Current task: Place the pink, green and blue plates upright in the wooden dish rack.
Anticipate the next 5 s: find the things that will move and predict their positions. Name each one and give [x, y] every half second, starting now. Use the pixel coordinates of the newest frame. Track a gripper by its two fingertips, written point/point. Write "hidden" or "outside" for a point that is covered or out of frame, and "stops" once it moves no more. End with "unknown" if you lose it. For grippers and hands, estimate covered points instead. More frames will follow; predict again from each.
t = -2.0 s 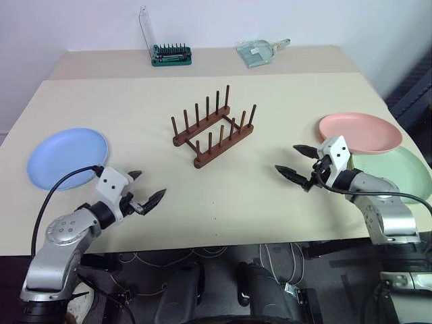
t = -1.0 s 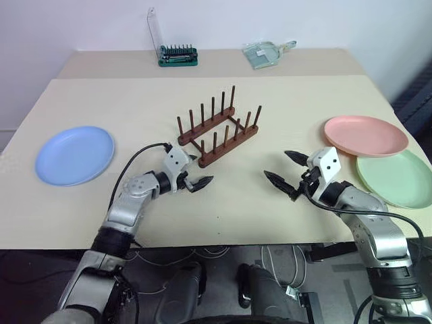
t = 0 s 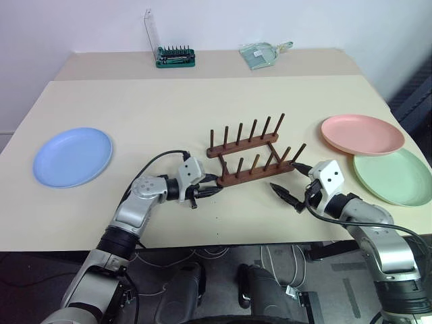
wooden dish rack: [252, 155] [252, 154] [253, 150] [251, 145] [250, 142] stops
pink plate: [362, 134] [362, 134] [362, 134] [362, 134] [362, 134] [359, 124] [340, 71] [303, 57] [296, 86] [290, 114] [290, 114]
left gripper: [219, 177]/[223, 188] [203, 177]/[213, 198] [224, 179]/[232, 194] [216, 179]/[224, 194] [215, 180]/[223, 195] [224, 182]/[232, 198] [225, 181]/[233, 197] [227, 180]/[235, 196] stops
right gripper: [291, 163]/[270, 183] [298, 165]/[277, 184] [288, 168]/[279, 178] [314, 149]/[304, 160] [335, 128]/[324, 141] [344, 124]/[335, 133] [338, 79]/[324, 86] [311, 47]/[302, 49] [306, 64]/[300, 65] [320, 66]/[311, 67] [350, 109]/[342, 113]

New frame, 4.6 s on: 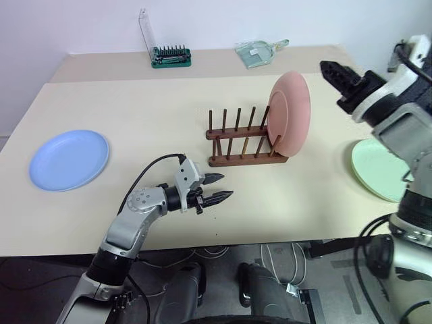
green plate: [392, 171] [392, 171] [396, 138] [382, 15] [258, 59] [257, 70] [255, 81] [255, 93] [260, 111] stops
left gripper: [225, 176]/[234, 192] [228, 177]/[237, 193] [231, 178]/[239, 194] [230, 179]/[238, 195] [230, 178]/[239, 194] [229, 178]/[238, 194] [229, 178]/[237, 194] [228, 178]/[237, 194] [228, 178]/[236, 194] [189, 151]/[207, 165] [76, 145]/[90, 156]
right gripper: [328, 61]/[320, 63] [356, 121]/[348, 126] [382, 141]/[373, 148] [371, 36]/[362, 38] [265, 55]/[259, 57] [264, 63]/[258, 65] [263, 70]/[257, 72] [264, 75]/[256, 77] [275, 66]/[258, 71] [268, 68]/[250, 90] [244, 79]/[231, 115]

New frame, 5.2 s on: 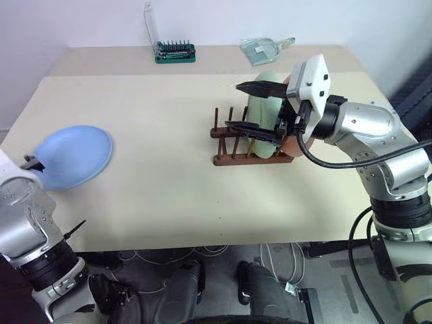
wooden dish rack: [252, 140] [252, 140] [252, 140] [248, 140] [246, 140] [244, 140] [243, 140] stops
pink plate: [298, 113] [298, 113] [298, 113] [294, 112] [292, 111] [290, 111] [286, 112] [282, 112] stops
green plate: [264, 115] [264, 115] [264, 115] [260, 114] [258, 114] [256, 114] [253, 114] [249, 114] stops
blue plate: [71, 157] [73, 156] [92, 86] [171, 55] [177, 58] [182, 61] [186, 20] [181, 50] [192, 74] [207, 93] [213, 114]
left gripper: [27, 159]/[32, 169] [38, 171]/[41, 175] [43, 93]/[46, 96] [117, 46]/[121, 46] [97, 41]/[115, 34] [76, 36]/[108, 22] [42, 92]/[84, 85] [133, 153]/[163, 168] [161, 165]/[186, 184] [167, 165]/[192, 186] [168, 166]/[192, 186]
right gripper: [236, 86]/[225, 122] [230, 108]/[223, 145] [231, 104]/[222, 139] [197, 93]/[194, 127] [192, 106]/[191, 125] [188, 118]/[189, 123] [182, 63]/[177, 70] [186, 67]/[177, 72] [197, 73]/[190, 77] [209, 76]/[205, 78] [212, 71]/[204, 74]

